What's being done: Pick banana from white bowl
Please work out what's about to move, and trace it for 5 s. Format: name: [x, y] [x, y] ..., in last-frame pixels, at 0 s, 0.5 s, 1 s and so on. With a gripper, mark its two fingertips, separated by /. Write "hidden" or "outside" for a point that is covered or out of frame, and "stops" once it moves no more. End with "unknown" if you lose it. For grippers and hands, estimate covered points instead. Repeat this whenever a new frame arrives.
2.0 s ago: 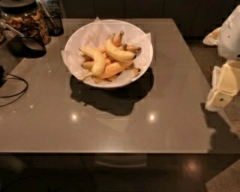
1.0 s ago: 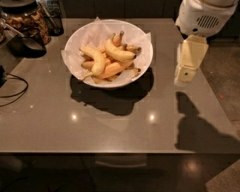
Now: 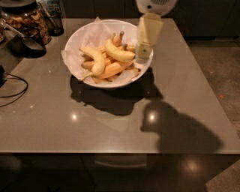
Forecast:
robot gripper: [141, 61]/[142, 52] [135, 59]/[136, 50] [129, 56]/[130, 48] [120, 50]/[121, 43] [116, 48]/[118, 41] [114, 47]/[116, 41] [113, 47]/[115, 40] [113, 48]/[115, 41] [113, 49]/[114, 42] [109, 51]/[111, 44] [108, 52]/[111, 45]

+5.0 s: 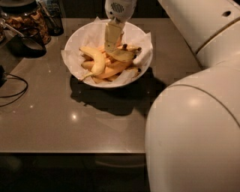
yellow banana: [117, 53] [117, 53] [117, 53] [118, 53] [118, 52] [118, 51] [118, 48] [117, 46] [116, 41] [112, 28] [112, 24]
robot gripper: [108, 52]/[111, 45] [108, 53]/[111, 45] [107, 55]/[110, 47] [106, 57]/[109, 48] [106, 57]/[109, 49] [108, 56]/[109, 50] [107, 56]/[109, 51] [111, 49]/[113, 44] [114, 44]/[116, 38] [111, 31]/[113, 25] [113, 28]/[114, 22]

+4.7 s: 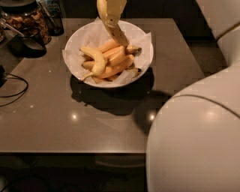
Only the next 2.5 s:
yellow banana: [111, 23] [113, 24] [116, 24] [117, 24] [123, 30] [128, 35]
robot gripper: [110, 26]/[112, 21] [114, 29]/[115, 23] [118, 31]/[119, 25] [120, 32]/[121, 26] [125, 38]/[126, 31] [131, 44]/[131, 37]

